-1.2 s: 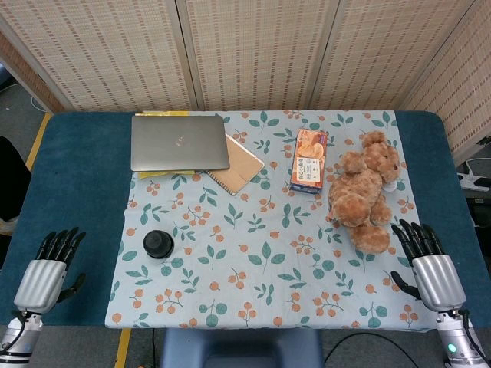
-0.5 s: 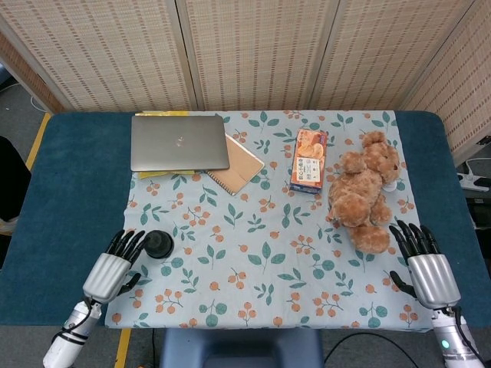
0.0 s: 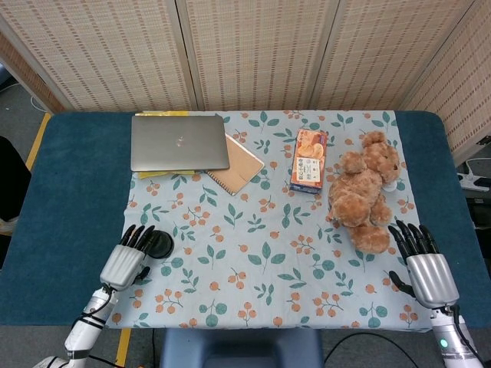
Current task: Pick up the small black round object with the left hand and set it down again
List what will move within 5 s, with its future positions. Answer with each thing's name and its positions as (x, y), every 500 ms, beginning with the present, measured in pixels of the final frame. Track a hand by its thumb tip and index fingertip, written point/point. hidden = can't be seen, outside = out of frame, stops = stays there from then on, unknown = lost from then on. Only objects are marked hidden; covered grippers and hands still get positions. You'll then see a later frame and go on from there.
black dice cup cover: (158, 244) (159, 244) (160, 243) (159, 240) (152, 229) (140, 214) (128, 204) (130, 214) (128, 220) (145, 225) (144, 229)
black round dice cup base with dice: (160, 244) (161, 244) (161, 243) (161, 240) (158, 232) (148, 217) (129, 201) (136, 217) (130, 222) (148, 228) (146, 230)
left robot hand: (148, 268)/(160, 233) (156, 267)/(167, 231) (160, 262)/(171, 226) (160, 255)/(170, 222) (156, 246)/(159, 212) (145, 229)/(141, 201) (125, 205)/(121, 199) (133, 227)/(134, 194) (126, 236)/(136, 201) (145, 242)/(153, 206) (144, 243)/(153, 206)
right robot hand: (390, 272)/(389, 226) (389, 272)/(387, 227) (387, 274)/(384, 229) (386, 275)/(383, 230) (385, 276)/(381, 231) (383, 278)/(379, 233) (383, 279)/(377, 234) (382, 280)/(376, 235) (381, 282)/(375, 236) stops

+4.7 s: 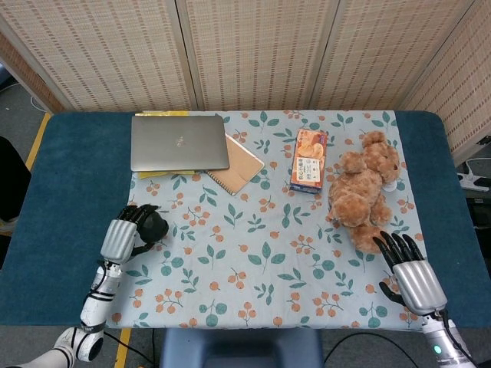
black dice cup cover: (152, 227) (138, 230) (140, 231) (137, 238) (137, 239) (137, 240) (136, 240) (137, 239) (138, 235) (120, 226) (106, 222)
black round dice cup base with dice: (155, 230) (140, 230) (142, 231) (139, 237) stops
left robot hand: (153, 244)/(159, 208) (138, 243)/(150, 205) (143, 244)/(154, 208) (138, 251)/(148, 215) (138, 254)/(148, 218) (137, 254)/(146, 216) (133, 252)/(142, 219) (132, 251)/(140, 223) (133, 247)/(140, 218) (116, 240)/(119, 210) (101, 241)/(106, 205)

